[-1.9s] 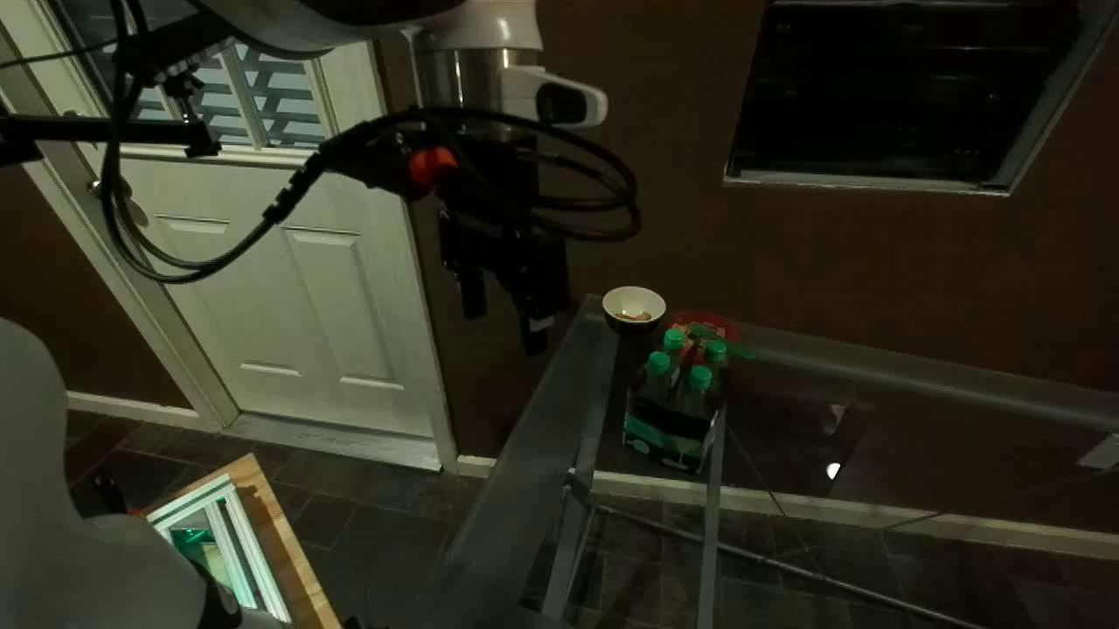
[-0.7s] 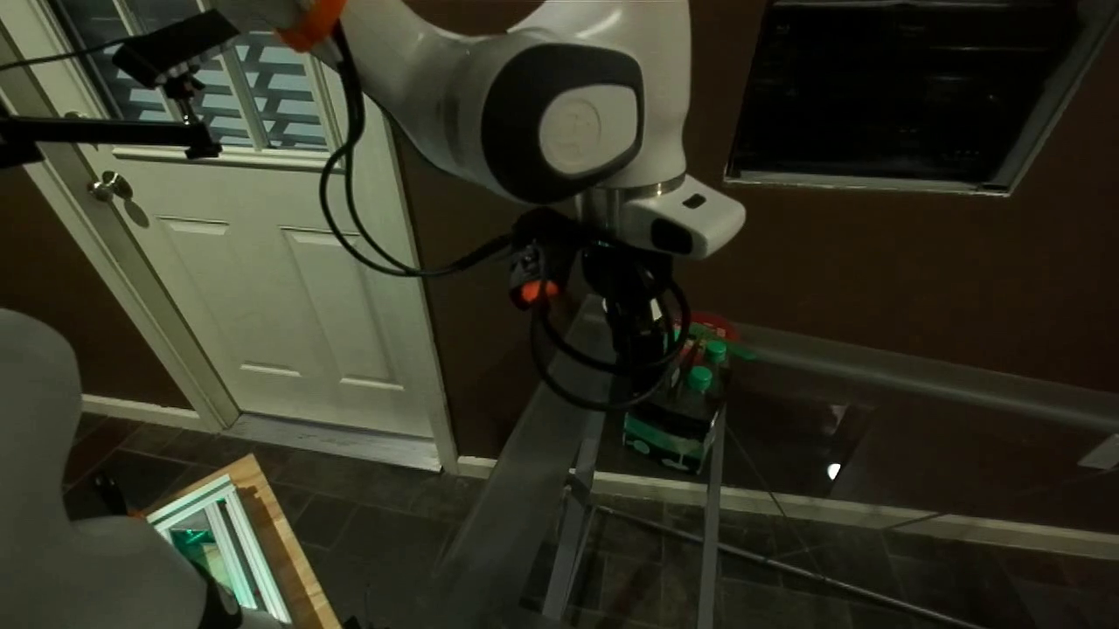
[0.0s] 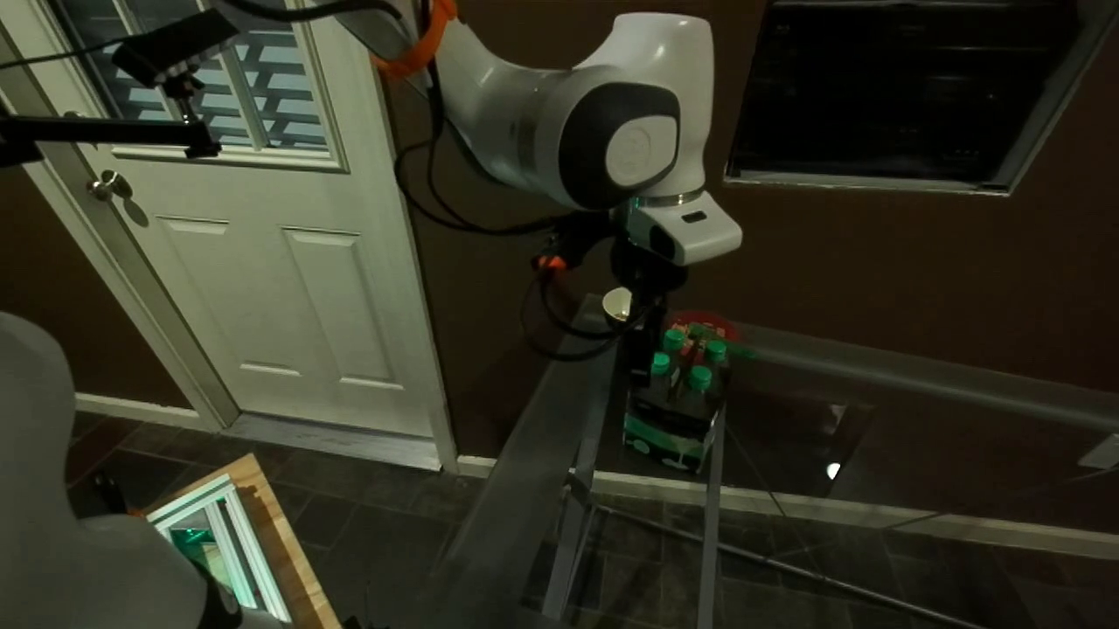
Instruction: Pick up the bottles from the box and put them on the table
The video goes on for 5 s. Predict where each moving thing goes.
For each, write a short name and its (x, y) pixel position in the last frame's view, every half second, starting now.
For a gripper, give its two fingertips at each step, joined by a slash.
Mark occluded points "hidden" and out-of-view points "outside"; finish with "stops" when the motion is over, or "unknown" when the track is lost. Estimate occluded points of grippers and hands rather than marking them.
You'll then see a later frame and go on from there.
clear bottle with green cap: (650, 409) (654, 409) (654, 409) (654, 410) (654, 411) (652, 386) (649, 361) (680, 401) (752, 490) (776, 514) (779, 511)
gripper: (643, 383)/(653, 349) (651, 371)/(658, 353) (655, 381)/(669, 345) (650, 386)/(663, 357) (656, 381)/(662, 367) (653, 339)/(660, 326) (648, 301)/(656, 288) (687, 349)/(699, 334) (761, 446)/(776, 428) (811, 504)/(825, 485) (804, 495)/(815, 477)

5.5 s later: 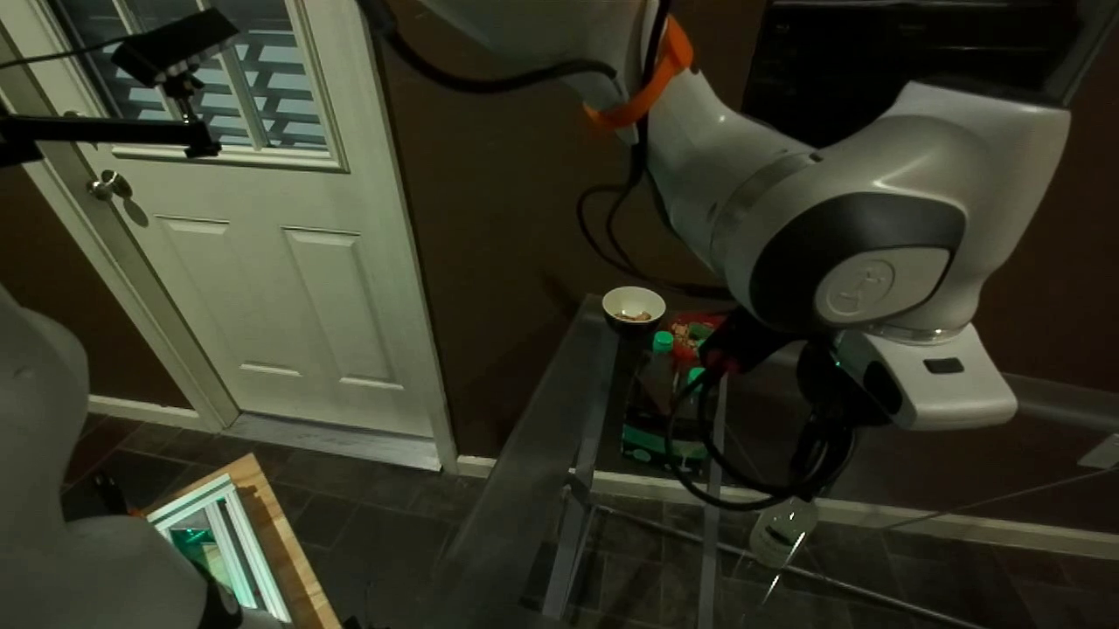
clear bottle with green cap: (687, 421) (687, 421) (687, 421) (687, 421) (687, 421) (688, 421) (688, 421) (693, 412) (705, 385) (718, 367) (756, 376)
gripper: (801, 495)/(811, 477) (794, 483)/(809, 452) (778, 451)/(801, 397) (744, 411)/(759, 363) (716, 396)/(726, 358) (702, 396)/(711, 358) (693, 406)/(700, 374) (694, 391)/(697, 376) (708, 349)/(710, 335) (713, 320)/(717, 306) (758, 328)/(763, 312)

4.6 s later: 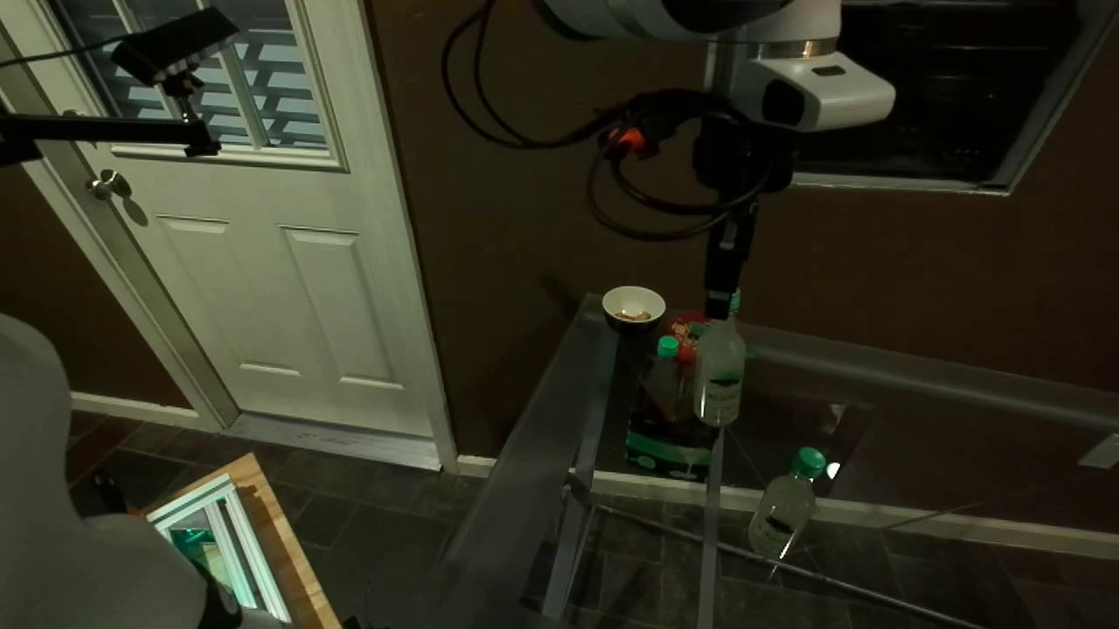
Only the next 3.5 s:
clear bottle with green cap: (720, 363) (764, 380) (769, 402) (758, 426) (748, 447) (740, 460) stops
gripper: (720, 318)/(724, 304) (768, 332)/(773, 316) (772, 351)/(779, 334) (763, 390)/(772, 375) (754, 415)/(763, 400) (746, 429)/(755, 415) (746, 433)/(758, 413) (743, 417)/(766, 374)

